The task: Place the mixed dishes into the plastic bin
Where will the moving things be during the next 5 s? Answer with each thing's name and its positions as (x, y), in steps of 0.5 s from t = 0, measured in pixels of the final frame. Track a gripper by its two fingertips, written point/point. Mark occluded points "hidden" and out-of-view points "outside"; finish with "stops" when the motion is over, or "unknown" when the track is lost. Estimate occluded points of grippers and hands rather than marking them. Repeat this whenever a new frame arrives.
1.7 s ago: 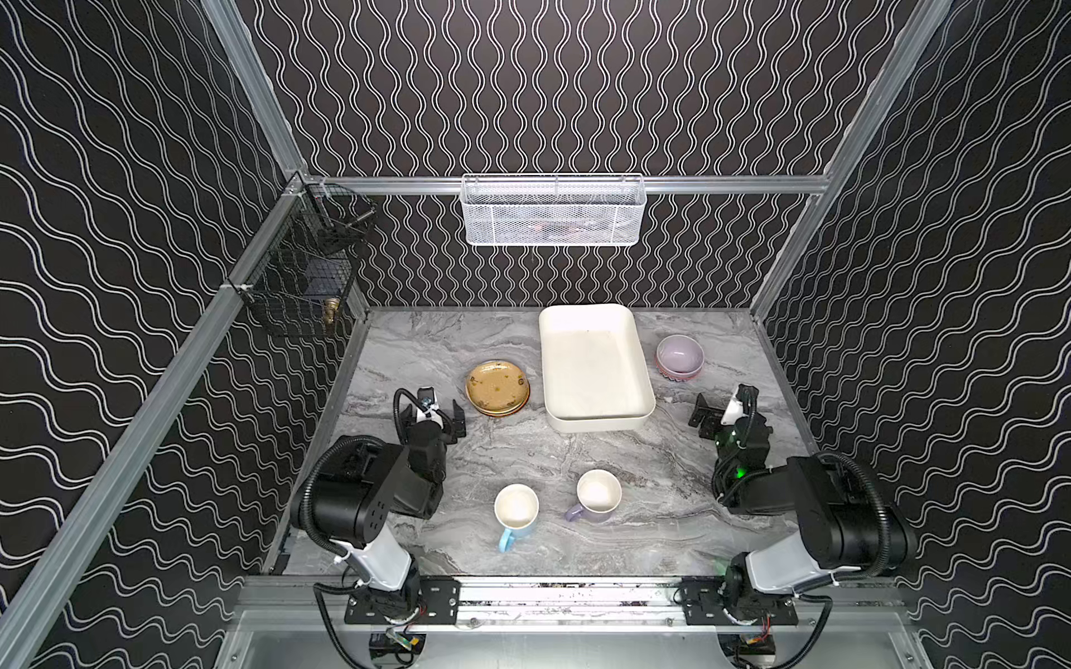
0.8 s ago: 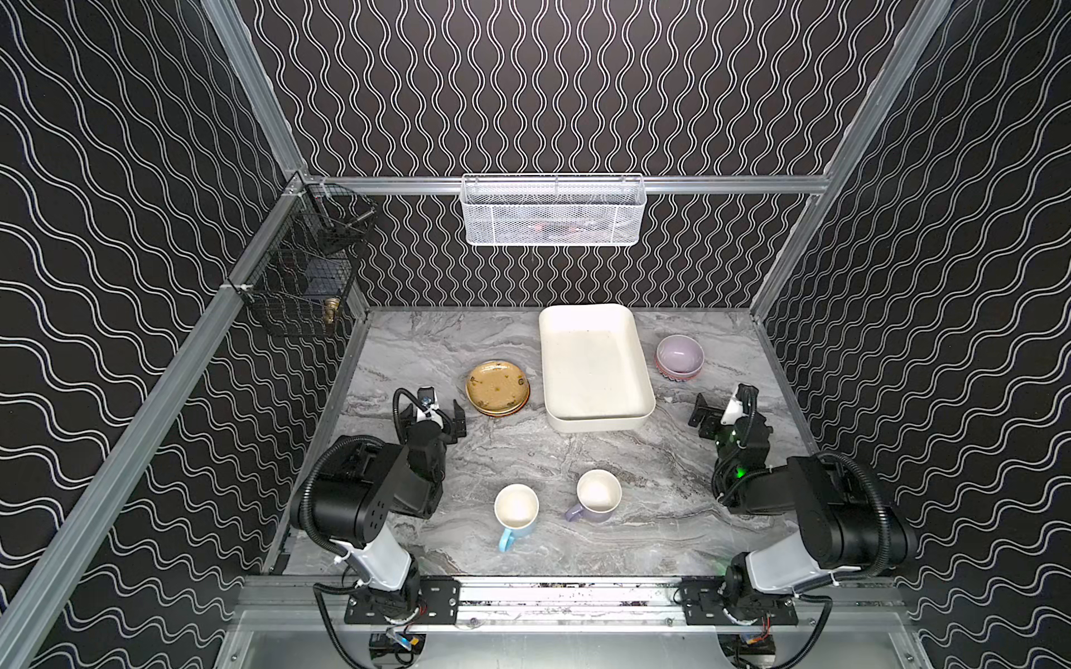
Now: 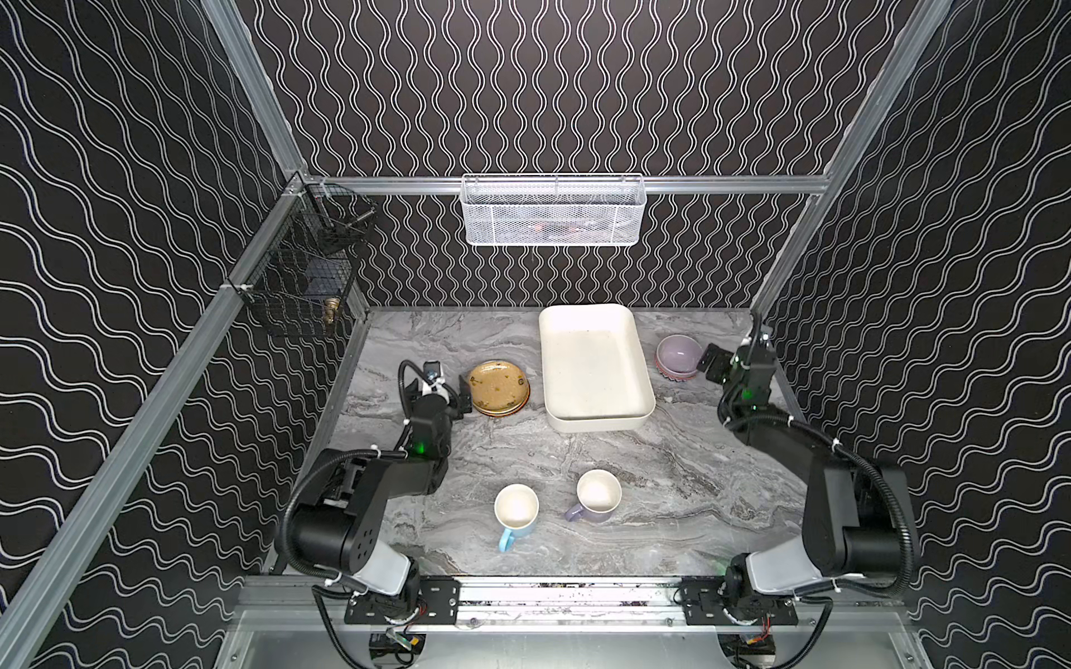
white plastic bin: (596, 366) (596, 366) (596, 366) (596, 366) (597, 366) (597, 370) (597, 378) (596, 388) stops
lilac bowl: (679, 355) (679, 355) (679, 355) (675, 355) (673, 355) (673, 355) (673, 355) (673, 355) (675, 354) (673, 345) (644, 337)
robot's left gripper: (420, 379)/(461, 377) (484, 341)/(520, 341) (518, 365)/(547, 365) (526, 377)/(552, 379) (534, 383)/(554, 385) (544, 392)/(549, 393) (545, 407)/(549, 408) (541, 419)/(546, 420) (531, 417)/(554, 421) (526, 401)/(567, 406) (520, 398)/(562, 403)
robot's right gripper: (712, 346)/(753, 359) (702, 330)/(726, 339) (704, 346)/(719, 352) (702, 352)/(715, 358) (700, 342)/(716, 350) (690, 346)/(704, 353) (688, 356)/(700, 361) (689, 361)/(696, 365) (695, 365)/(696, 366) (701, 355)/(703, 356) (662, 337)/(664, 337)

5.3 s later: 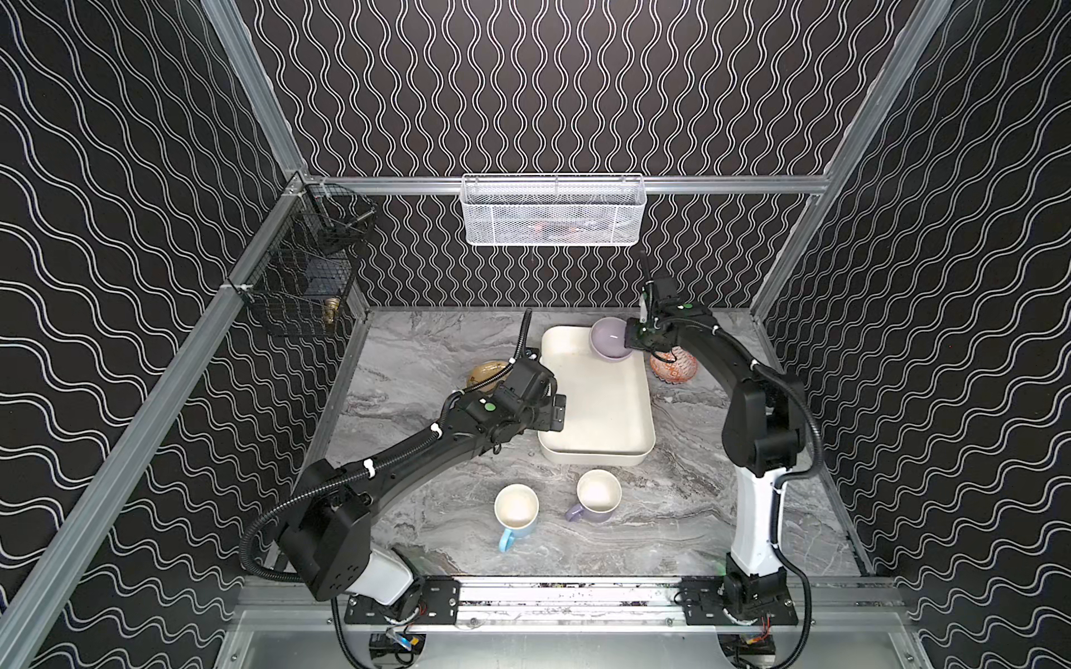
red patterned bowl: (673, 363) (673, 363) (673, 363) (673, 363) (673, 363) (673, 363) (681, 343) (624, 318) (616, 338) stops
robot's right gripper: (633, 341)/(635, 342) (631, 345)/(633, 345) (630, 342)/(638, 343) (682, 345)/(700, 350) (688, 366)/(704, 373) (690, 376)/(692, 377) (701, 352)/(703, 353) (645, 324)/(646, 324) (636, 342)/(637, 342) stops

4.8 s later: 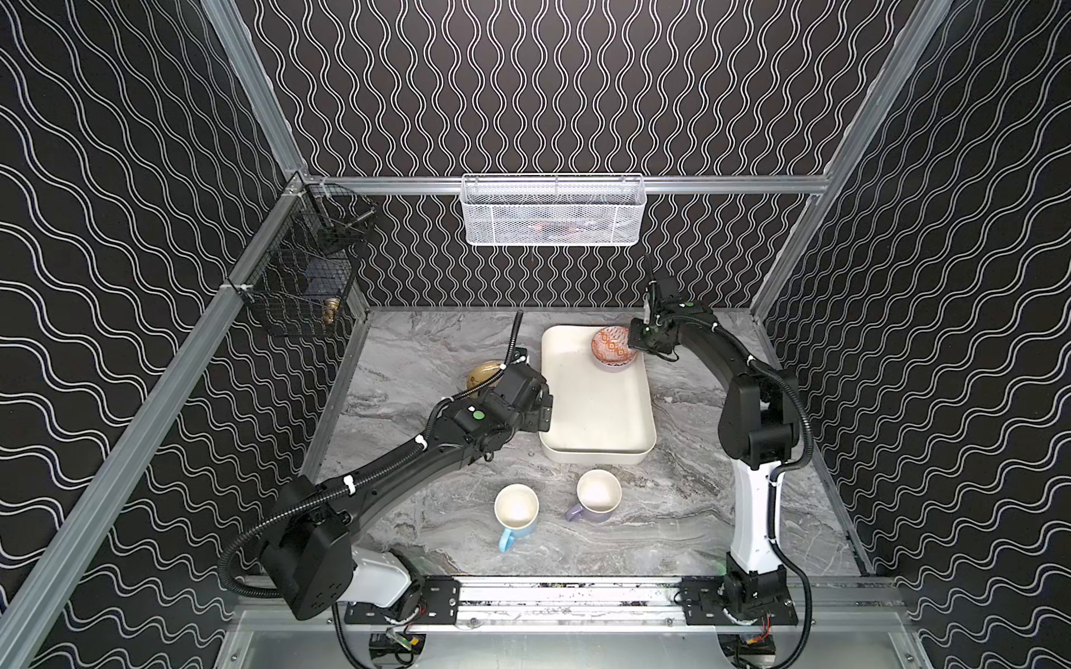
purple mug: (597, 493) (597, 493) (597, 493) (597, 493) (597, 493) (599, 493) (601, 493) (601, 466) (596, 398) (581, 360) (567, 350)
robot's left gripper: (501, 397)/(544, 403) (500, 398)/(543, 403) (498, 398)/(541, 403) (482, 415)/(526, 419) (470, 425)/(515, 428) (469, 426)/(514, 428) (470, 427)/(515, 430) (471, 428)/(516, 430) (476, 412)/(521, 416) (476, 395)/(520, 398) (470, 396)/(512, 396)
robot's right gripper: (634, 345)/(637, 345) (634, 346)/(636, 346) (639, 341)/(653, 343) (618, 423)/(633, 422) (602, 491)/(616, 487) (608, 487)/(624, 483) (618, 494)/(621, 493) (620, 476)/(622, 476) (624, 396)/(626, 396) (590, 351)/(591, 351) (580, 346)/(588, 345)

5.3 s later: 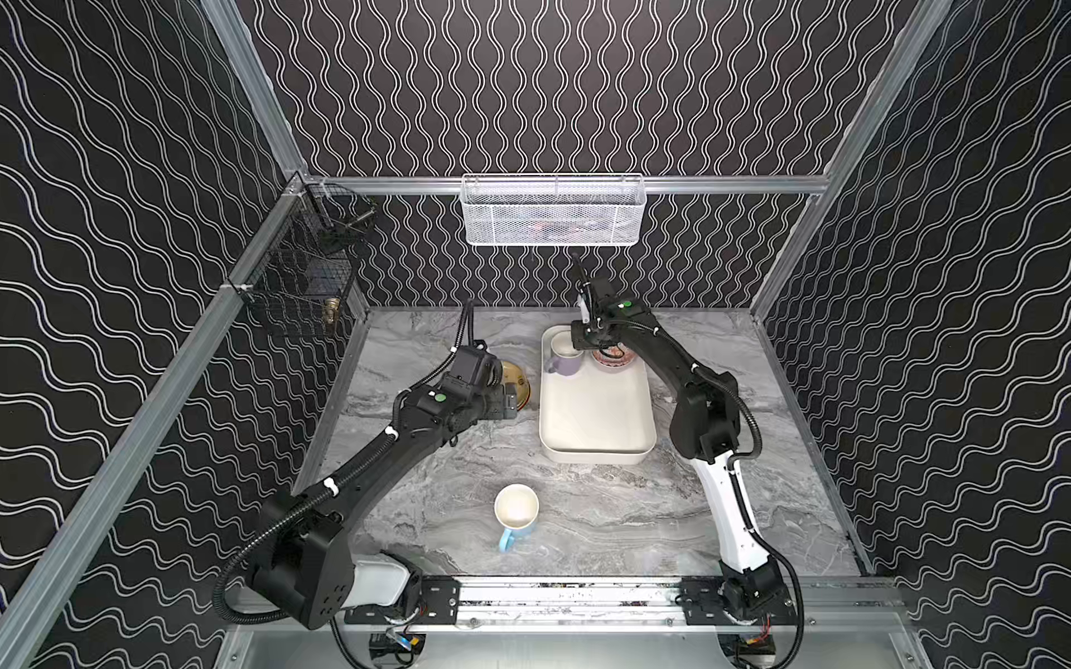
light blue mug: (515, 510) (515, 510) (515, 510) (515, 510) (518, 507) (524, 491) (544, 436) (588, 377) (583, 374) stops
robot's left gripper: (470, 397)/(512, 397) (454, 409)/(498, 406) (436, 426)/(481, 423) (431, 432)/(477, 428) (430, 432)/(476, 427) (431, 432)/(477, 427) (434, 426)/(479, 421) (450, 419)/(494, 414) (458, 417)/(500, 413) stops
robot's right gripper: (576, 341)/(587, 340) (562, 379)/(576, 375) (546, 483)/(560, 475) (527, 496)/(542, 488) (532, 494)/(535, 493) (541, 488)/(542, 487) (563, 415)/(564, 415) (612, 372)/(613, 372) (600, 367)/(601, 367) (600, 357)/(601, 357) (595, 351)/(608, 351)

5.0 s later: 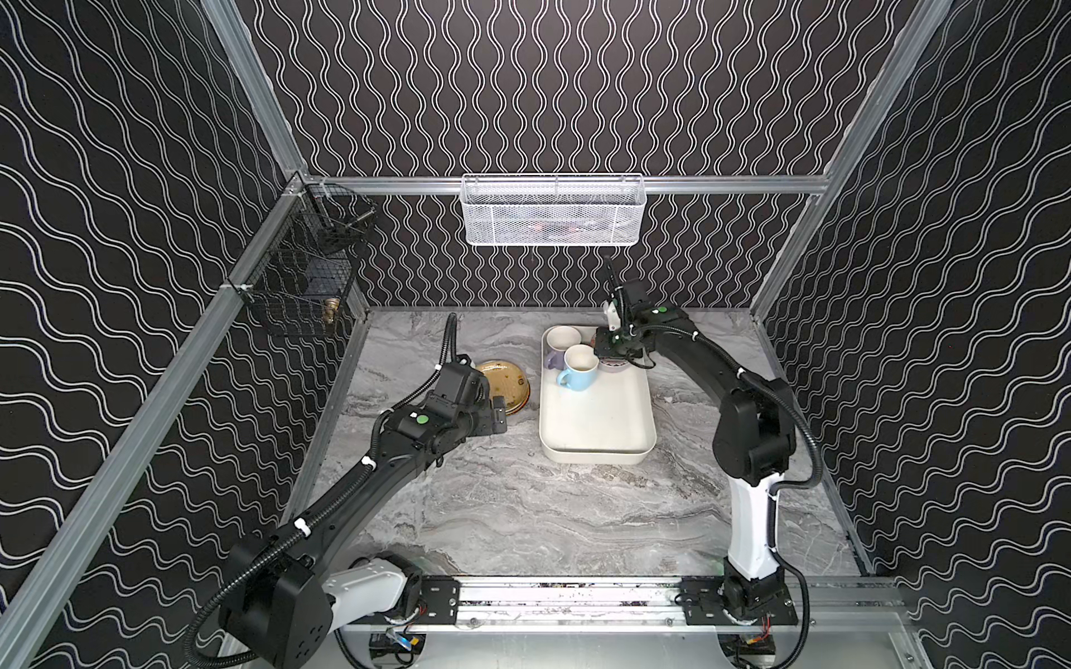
robot's left gripper: (459, 414)/(501, 410) (460, 407)/(496, 399) (467, 394)/(488, 387) (459, 397)/(476, 391) (465, 393)/(470, 392) (464, 394)/(468, 393) (465, 392)/(466, 391) (467, 387)/(468, 387) (467, 389)/(467, 388) (465, 398)/(466, 397) (465, 398)/(465, 398)
robot's right gripper: (595, 351)/(608, 351) (607, 377)/(625, 377) (607, 424)/(636, 423) (606, 430)/(636, 427) (605, 429)/(635, 428) (605, 430)/(635, 428) (605, 430)/(634, 428) (605, 429)/(634, 427) (604, 428)/(633, 427) (588, 420)/(611, 416) (557, 402)/(575, 397)

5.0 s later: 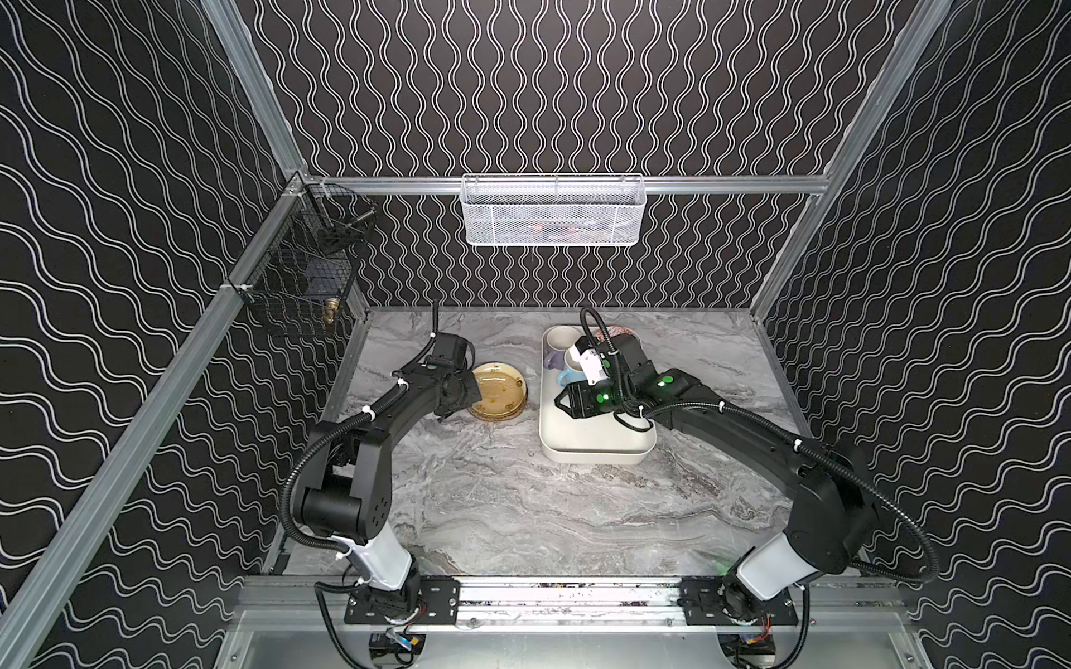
translucent brown plate: (492, 393) (489, 393) (493, 385) (499, 376) (545, 398) (584, 415) (603, 420) stops
robot's left gripper: (465, 398)/(465, 398) (461, 392)/(462, 392) (461, 386)/(462, 385) (464, 374)/(465, 373) (516, 390)/(517, 390) (555, 407)/(556, 407) (579, 410)/(579, 410) (579, 418)/(581, 418) (571, 408)/(595, 405) (483, 392)/(511, 382) (454, 403)/(477, 390)
robot's right gripper: (557, 402)/(575, 397) (573, 402)/(592, 397) (584, 399)/(603, 395) (604, 402)/(624, 399) (630, 411)/(652, 408) (661, 424)/(685, 423) (668, 430)/(693, 429) (667, 431)/(694, 429) (655, 427)/(698, 425) (624, 407)/(661, 403) (598, 394)/(625, 391)

